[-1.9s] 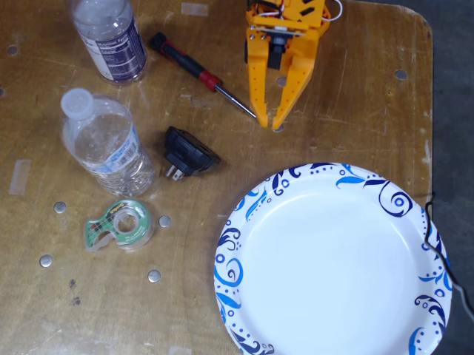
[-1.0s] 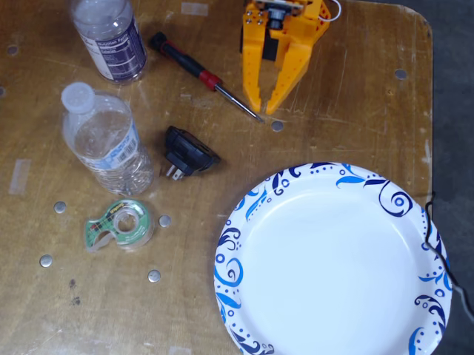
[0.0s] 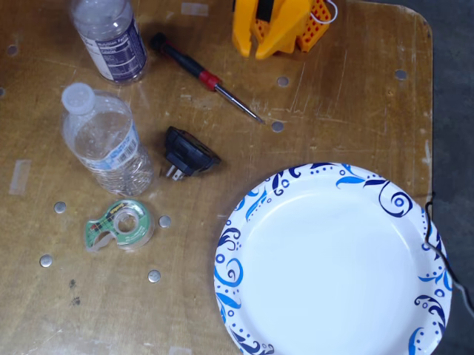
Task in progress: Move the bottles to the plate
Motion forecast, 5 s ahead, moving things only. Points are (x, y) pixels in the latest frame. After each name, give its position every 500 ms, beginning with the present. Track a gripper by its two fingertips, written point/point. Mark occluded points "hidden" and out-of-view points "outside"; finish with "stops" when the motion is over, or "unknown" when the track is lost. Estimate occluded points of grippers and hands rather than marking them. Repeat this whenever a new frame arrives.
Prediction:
clear water bottle: (108, 143) (108, 143) (108, 143) (108, 143) (108, 143) (108, 143) (108, 143) (108, 142) (109, 140) (104, 140) (211, 155)
gripper: (255, 46)/(250, 47) (230, 5)/(226, 4) (211, 41)/(182, 34) (174, 63)/(128, 48) (128, 100)/(86, 79) (89, 110)/(54, 84) (80, 130)/(46, 104) (80, 143)/(51, 120) (61, 126)/(51, 117) (54, 119)/(47, 112) (132, 112)/(115, 110)

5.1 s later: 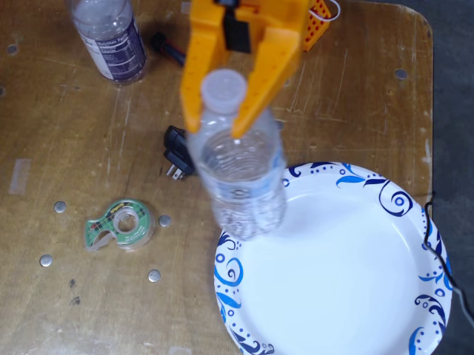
clear water bottle: (238, 158) (374, 163) (389, 201) (405, 219) (404, 218) (403, 218) (401, 217) (397, 212) stops
gripper: (204, 130)/(184, 130) (406, 161)/(384, 167) (431, 194)/(411, 200) (465, 220)/(447, 226) (468, 226)/(420, 245) outside/(417, 248) outside/(440, 240) outside/(439, 198) (466, 112)/(388, 150) outside outside

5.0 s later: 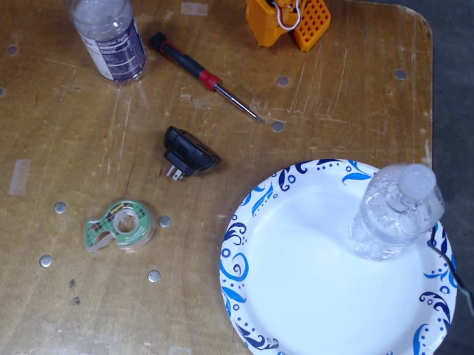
purple-labelled bottle: (107, 31) (107, 31) (107, 31) (107, 31) (107, 31) (107, 31) (107, 31) (105, 31) (84, 28) (90, 51) (140, 118)
gripper: outside outside outside outside outside outside outside outside outside outside (105, 50)/(77, 47)

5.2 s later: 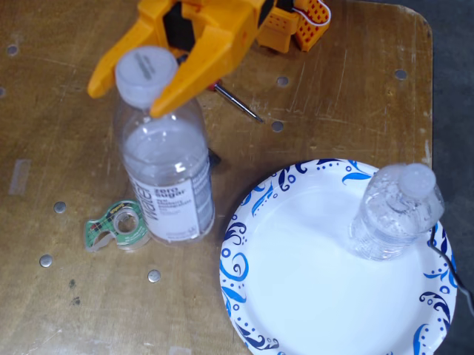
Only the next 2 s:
purple-labelled bottle: (166, 151) (241, 187) (316, 224) (317, 227) (318, 230)
gripper: (143, 105)/(111, 103) (279, 219)/(235, 222) (361, 248)/(320, 252) (370, 254)/(331, 257) (363, 253)/(327, 257)

